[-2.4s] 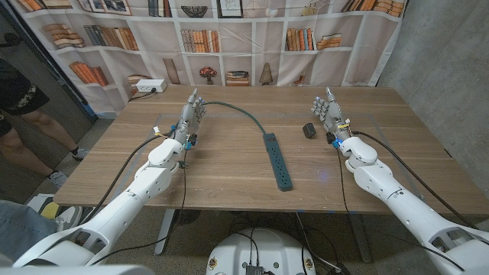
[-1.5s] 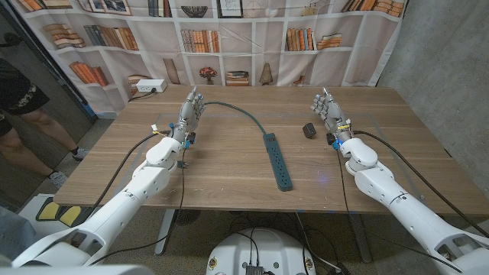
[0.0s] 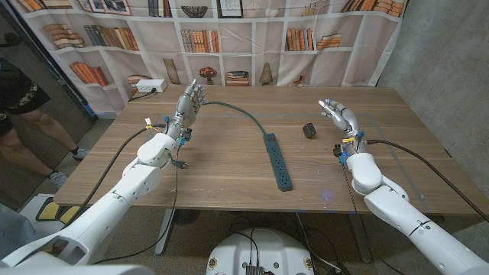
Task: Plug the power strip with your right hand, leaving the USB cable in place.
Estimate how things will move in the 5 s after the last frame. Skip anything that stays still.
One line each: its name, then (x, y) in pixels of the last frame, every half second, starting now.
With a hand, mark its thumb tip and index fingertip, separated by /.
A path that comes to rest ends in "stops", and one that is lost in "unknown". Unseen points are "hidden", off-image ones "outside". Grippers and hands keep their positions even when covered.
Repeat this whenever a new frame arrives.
right robot hand: (319, 101)/(325, 101) (314, 104)/(324, 101) (309, 108)/(322, 103) (306, 112)/(321, 106) (304, 117)/(320, 111) (303, 121)/(318, 115) (301, 124)/(316, 117) (300, 127)/(315, 121) (300, 128)/(315, 123) stops

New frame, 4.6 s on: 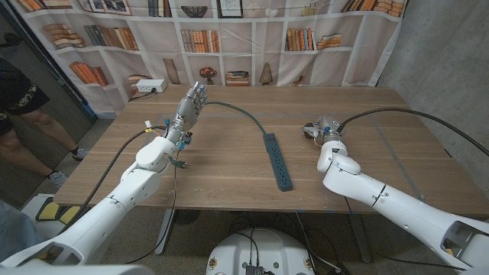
black USB charger plug: (309, 131) (309, 131) (309, 131) (309, 131) (310, 131) (310, 131) (311, 130) (311, 127) (309, 124) (307, 122) (306, 121)
left robot hand: (198, 81)/(202, 86) (198, 81)/(202, 85) (198, 81)/(202, 85) (198, 81)/(202, 85) (198, 82)/(202, 86) (198, 82)/(204, 87) (201, 81)/(206, 86) (204, 78)/(209, 83) stops

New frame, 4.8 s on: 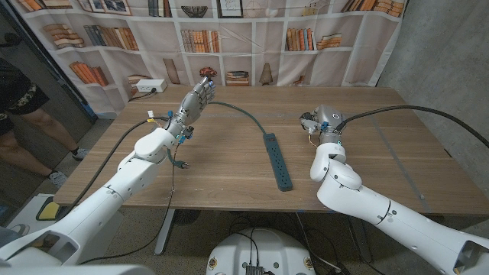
black USB charger plug: (306, 121) (306, 121) (301, 125) (295, 128) (291, 129) (286, 132) (282, 135) (280, 137) (278, 139) (276, 140) (276, 142)
right robot hand: (300, 121)/(311, 115) (300, 121)/(311, 116) (294, 125)/(306, 119) (288, 128)/(300, 122) (284, 130)/(296, 123) (279, 132)/(291, 126) (275, 135)/(287, 129) (273, 137)/(285, 132) (271, 139)/(283, 134) (270, 141)/(282, 135) (270, 143)/(281, 137)

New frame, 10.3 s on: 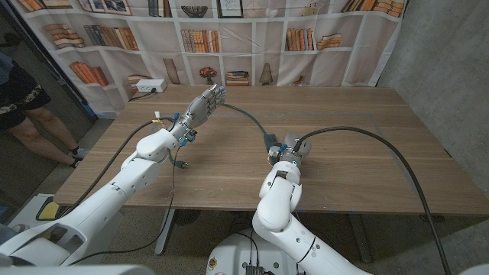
robot's right hand: (278, 150) (279, 150) (280, 152) (281, 154) (280, 156) stops

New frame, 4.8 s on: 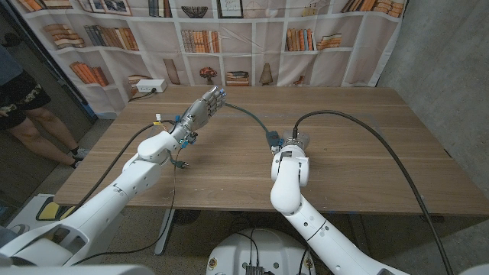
right robot hand: (272, 148)/(286, 144) (273, 148)/(286, 144) (273, 147)/(286, 144) (273, 147)/(286, 143) (273, 146)/(287, 143) (266, 137)/(287, 133) (262, 126)/(279, 122) (262, 116)/(272, 113) (272, 109)/(275, 109) (282, 101)/(279, 105) (290, 95)/(281, 102)

